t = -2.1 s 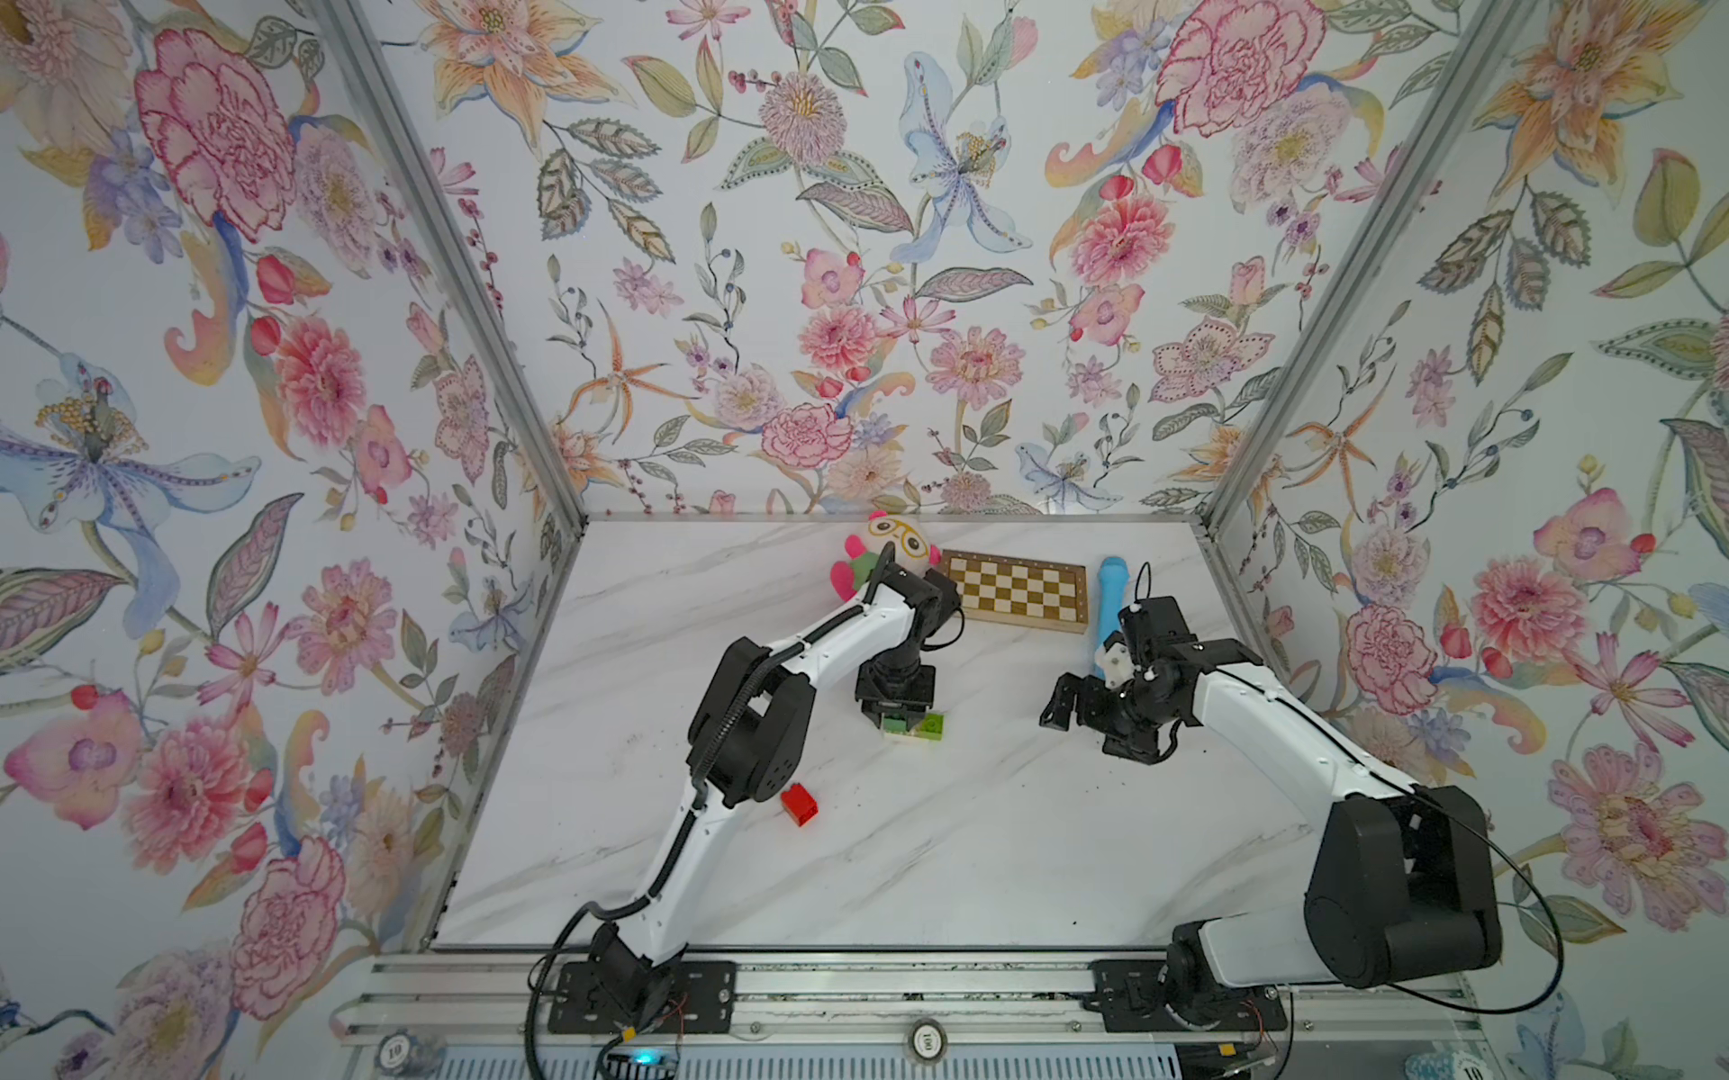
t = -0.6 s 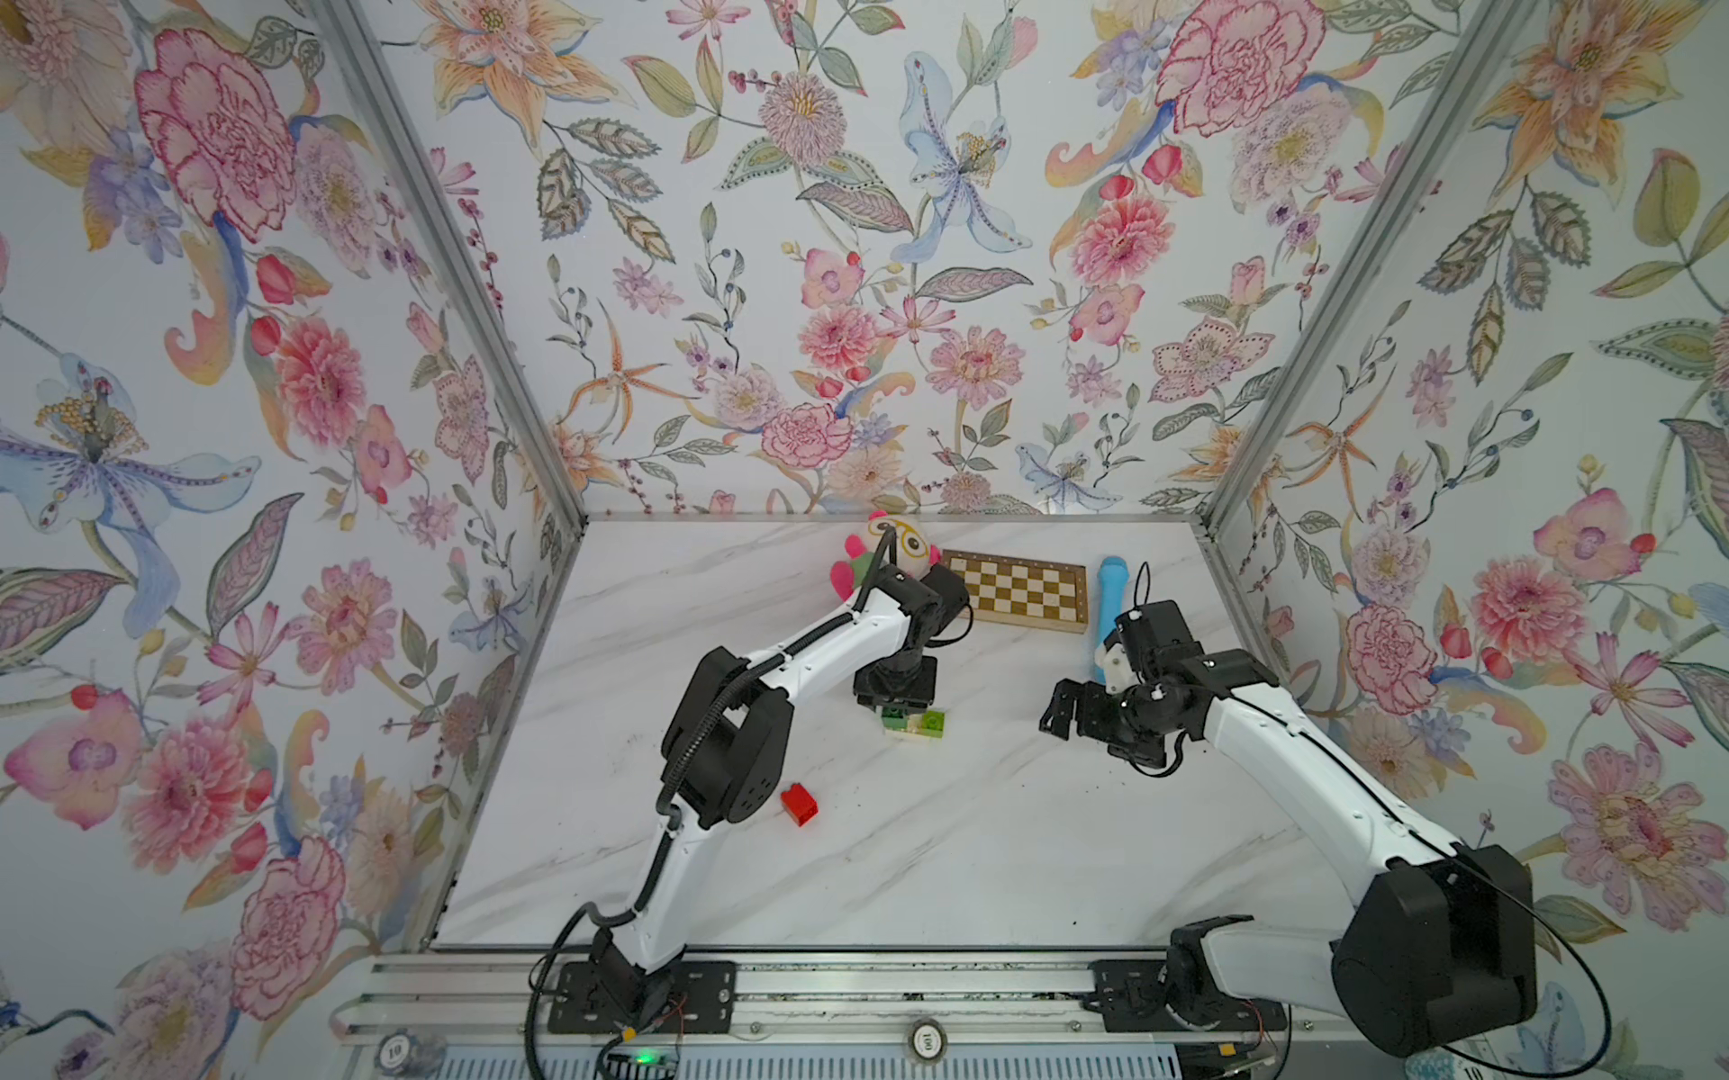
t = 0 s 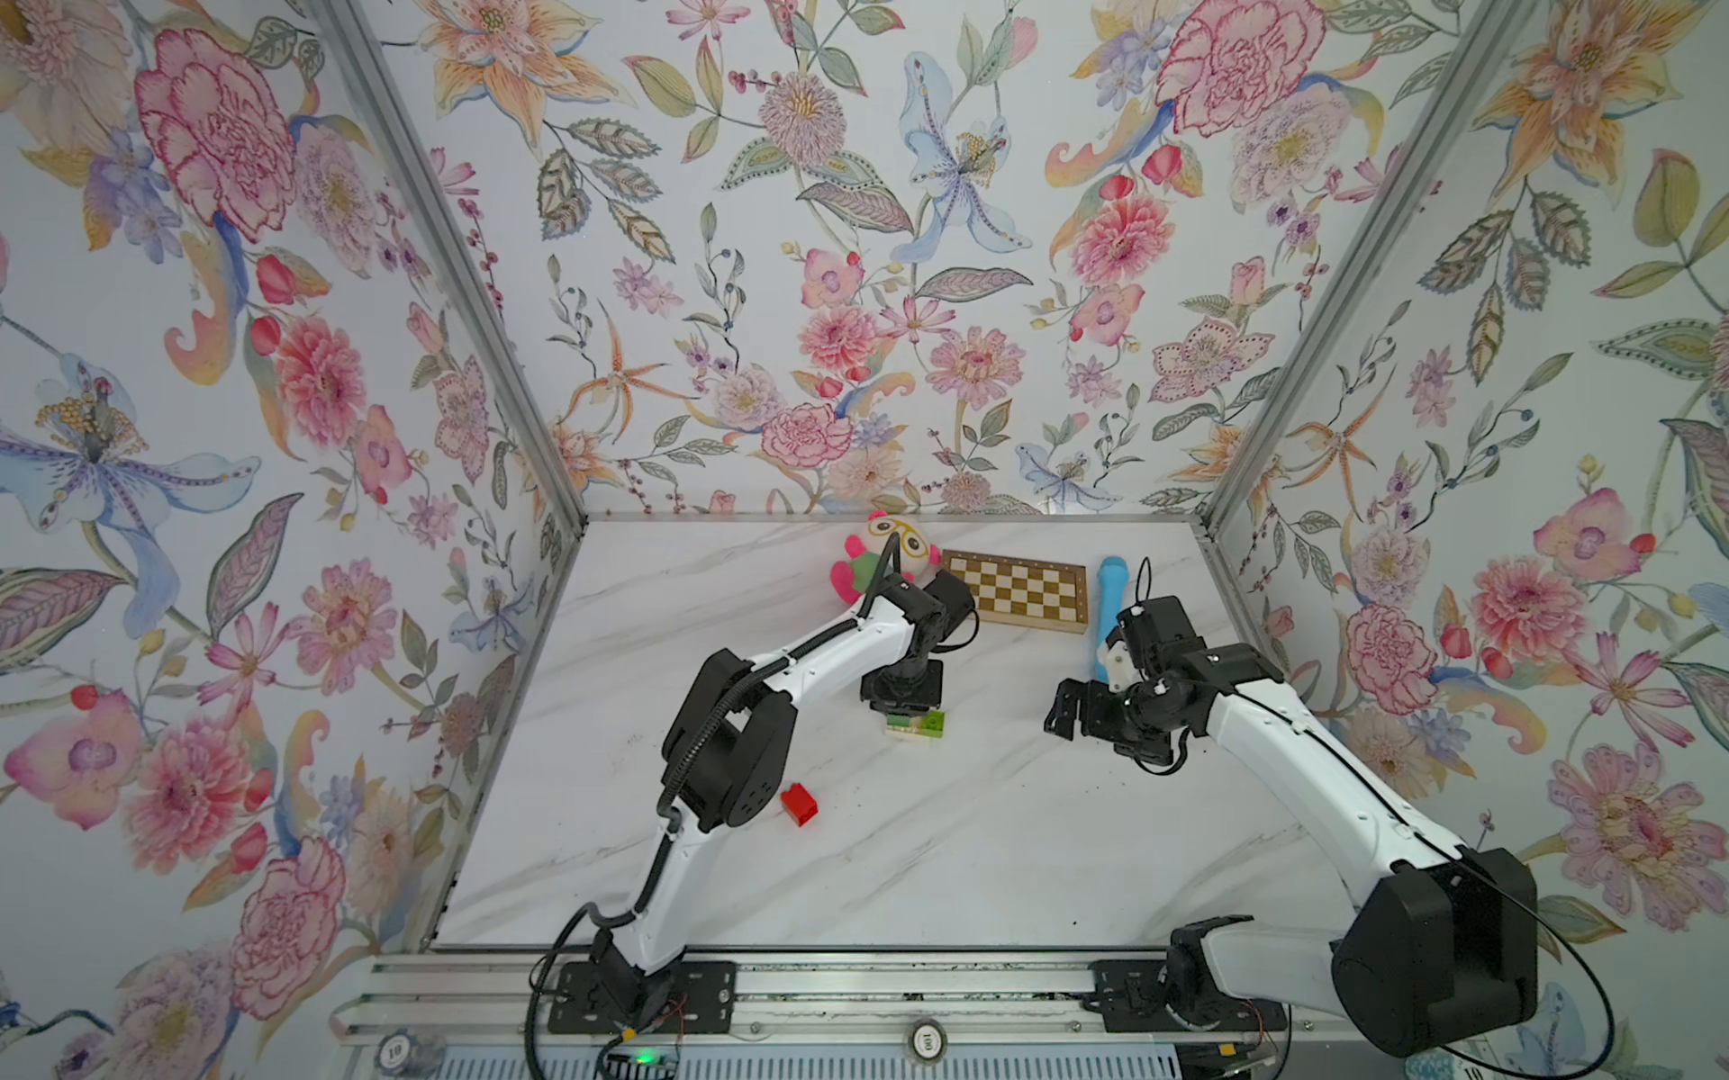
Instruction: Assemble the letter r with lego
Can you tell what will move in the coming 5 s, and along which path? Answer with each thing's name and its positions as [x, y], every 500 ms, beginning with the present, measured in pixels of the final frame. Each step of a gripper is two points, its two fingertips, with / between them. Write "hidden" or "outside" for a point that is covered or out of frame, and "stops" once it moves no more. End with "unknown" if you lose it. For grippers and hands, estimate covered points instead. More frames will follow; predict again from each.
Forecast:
robot's right gripper: [1046, 727]/[1113, 747] [1046, 728]/[1113, 748] [1022, 714]/[1082, 734] [1016, 714]/[1075, 736] [1018, 713]/[1077, 735] [1018, 714]/[1078, 736] stops

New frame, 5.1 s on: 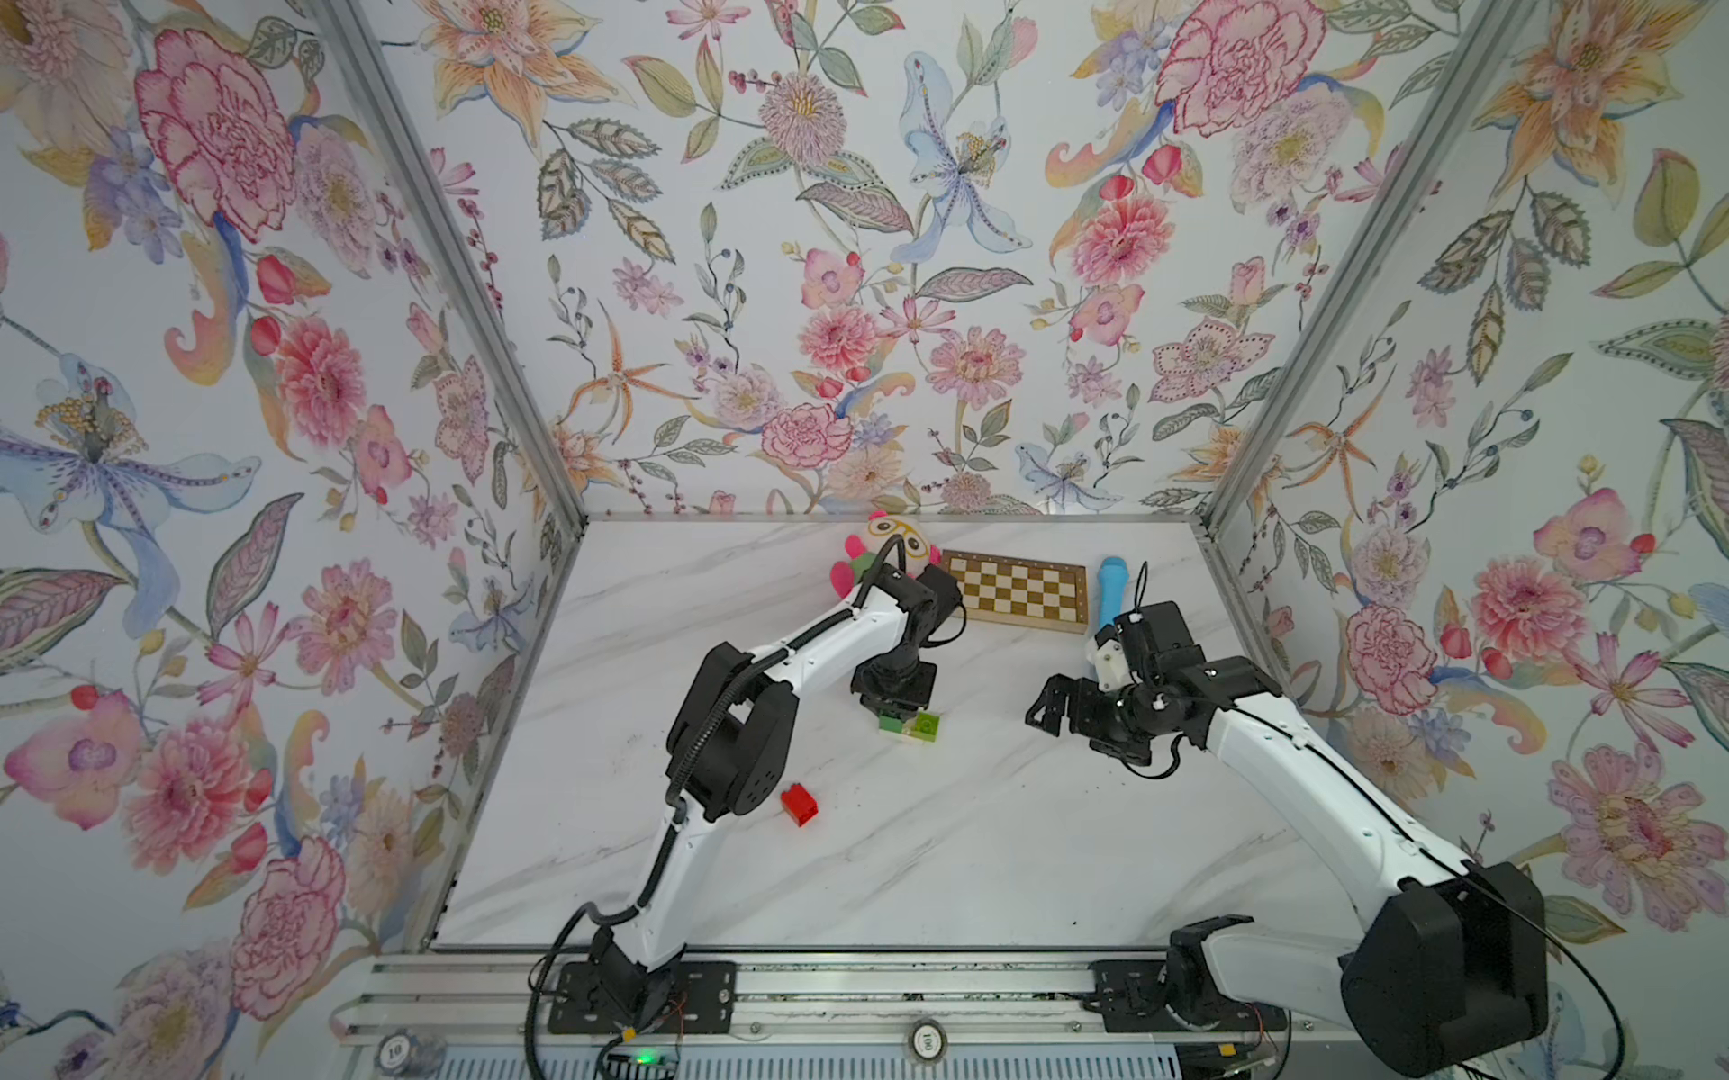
robot's left gripper: [881, 714]/[902, 719] [880, 716]/[901, 721] [881, 713]/[902, 719] [880, 702]/[908, 709] [884, 664]/[922, 670] [751, 817]/[796, 814] [755, 792]/[788, 784] [759, 780]/[778, 775] [783, 805]/[801, 803] [763, 803]/[806, 801] [811, 781]/[856, 803]
robot's right gripper: [1028, 719]/[1089, 742] [1029, 723]/[1091, 748] [1033, 723]/[1094, 749] [1035, 720]/[1096, 745] [1029, 721]/[1093, 743] [988, 743]/[1054, 753] [965, 766]/[1034, 771] [981, 765]/[1050, 775] [984, 780]/[1054, 788] [950, 785]/[1015, 793] [979, 747]/[1032, 772]

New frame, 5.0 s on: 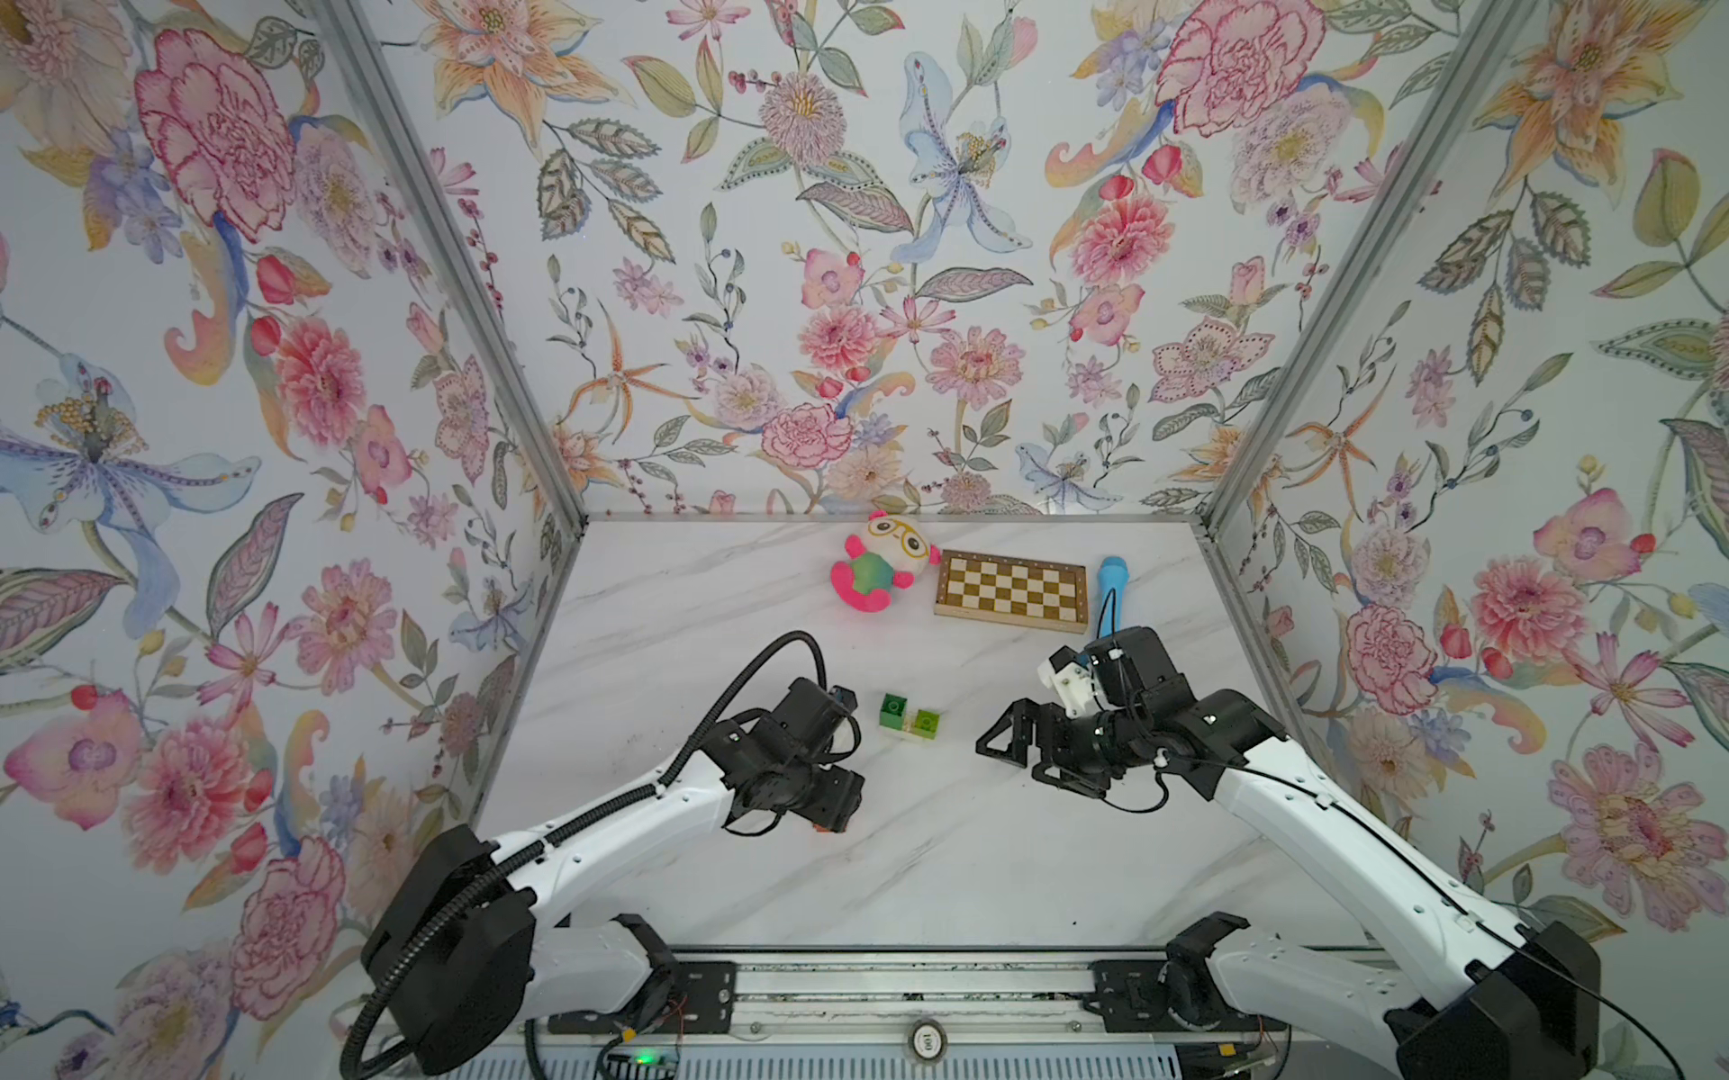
red lego brick: [829, 813] [827, 815] [830, 821] hidden hidden hidden hidden [897, 788] [925, 756] stops
robot's left gripper: [811, 781]/[856, 803] [820, 790]/[861, 819] [830, 804]/[866, 835] [826, 830]/[860, 856] [822, 826]/[855, 847] [835, 838]/[860, 856] [839, 836]/[858, 850] [878, 802]/[896, 818] [917, 757]/[935, 774] stops
robot's right gripper: [979, 747]/[1032, 772] [1004, 726]/[1051, 757] [1013, 718]/[1055, 751] [1021, 724]/[1063, 755] [1021, 738]/[1062, 768] [1021, 745]/[1063, 776] [1016, 750]/[1059, 784] [998, 762]/[1042, 797] [957, 726]/[989, 755] [928, 730]/[950, 750] [915, 736]/[931, 750]

